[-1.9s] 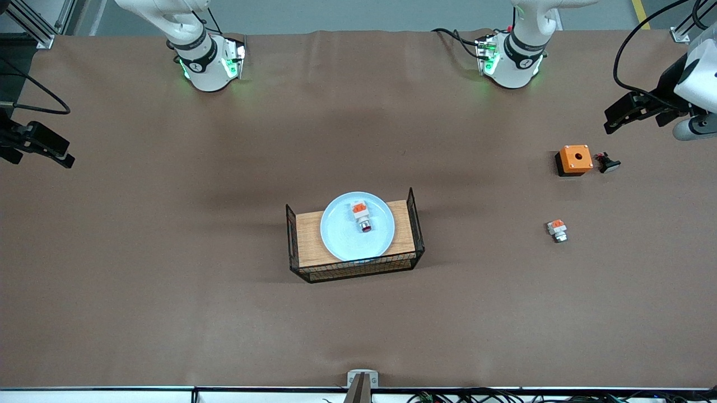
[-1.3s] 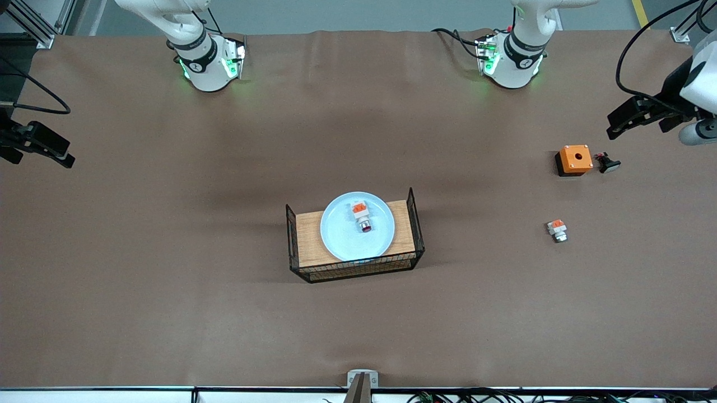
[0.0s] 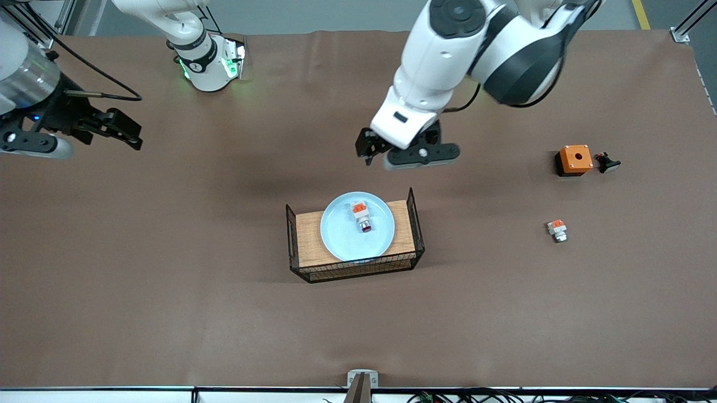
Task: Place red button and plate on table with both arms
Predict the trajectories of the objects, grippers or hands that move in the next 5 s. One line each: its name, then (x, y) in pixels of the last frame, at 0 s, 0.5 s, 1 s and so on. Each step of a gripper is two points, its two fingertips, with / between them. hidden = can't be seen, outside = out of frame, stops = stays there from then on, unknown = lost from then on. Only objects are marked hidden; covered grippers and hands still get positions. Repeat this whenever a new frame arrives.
red push button with white and orange body: (362, 216) (362, 216) hidden hidden hidden hidden (537, 213) (592, 218) (594, 227) stops
robot's left gripper: (369, 161)/(408, 157) (352, 199)/(384, 198) (351, 216)/(378, 215) (354, 221)/(372, 221) (358, 220)/(373, 219) (419, 214)/(436, 210) (539, 228)/(556, 225) (590, 228)/(605, 225) (593, 239)/(605, 237) (588, 242)/(604, 240) (591, 240)/(621, 237)
robot's right gripper: (93, 140)/(138, 145) (140, 128)/(185, 135) (170, 123)/(214, 130) (184, 127)/(227, 134) (210, 126)/(252, 135) (269, 140)/(308, 150) (305, 175)/(341, 183) (308, 199)/(344, 201) (309, 211)/(343, 212) (314, 221)/(340, 222) (322, 224)/(337, 225)

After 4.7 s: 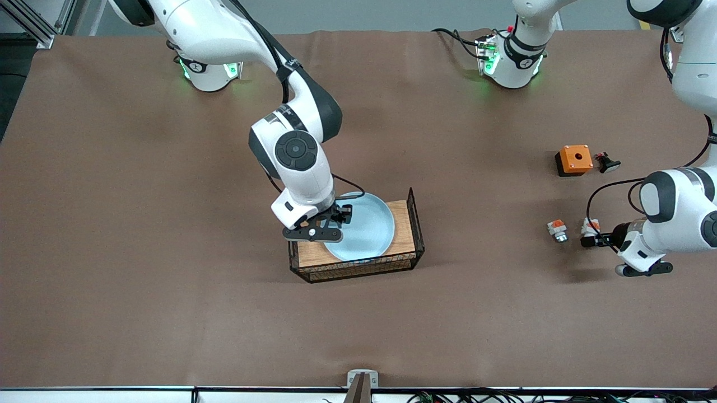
light blue plate: (357, 226) (362, 226) (366, 226) (363, 217) (346, 187) (300, 154) (211, 163) (162, 194) (150, 223) (164, 232) (168, 238)
robot's left gripper: (586, 242)/(608, 239) (597, 237)/(630, 235) (633, 214)/(677, 212) (648, 178)/(701, 176) (643, 147)/(697, 146) (621, 133)/(672, 131) (592, 115)/(640, 111) (587, 118)/(633, 113) (588, 127)/(635, 121) (590, 130)/(636, 125) (598, 131)/(645, 126)
robot's right gripper: (315, 223)/(340, 224) (324, 225)/(334, 225) (331, 226)/(332, 226) (330, 215)/(331, 215) (317, 182)/(318, 182) (260, 148)/(261, 148) (156, 168)/(157, 168) (112, 206)/(113, 206) (111, 237)/(112, 236) (132, 245)/(133, 245) (135, 249)/(136, 248)

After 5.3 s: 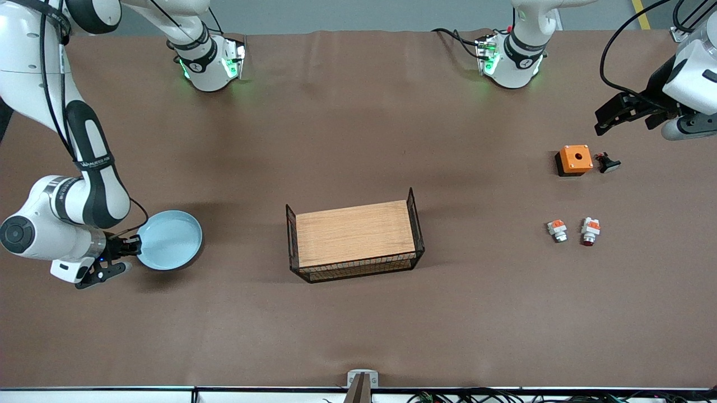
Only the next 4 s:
robot's right gripper: (135, 252)/(137, 251) (131, 255)/(144, 250) (104, 252)/(135, 241) (99, 220)/(136, 214) (77, 185)/(118, 180) (69, 151)/(114, 148) (3, 121)/(56, 123) (3, 127)/(54, 129) (14, 140)/(64, 142)

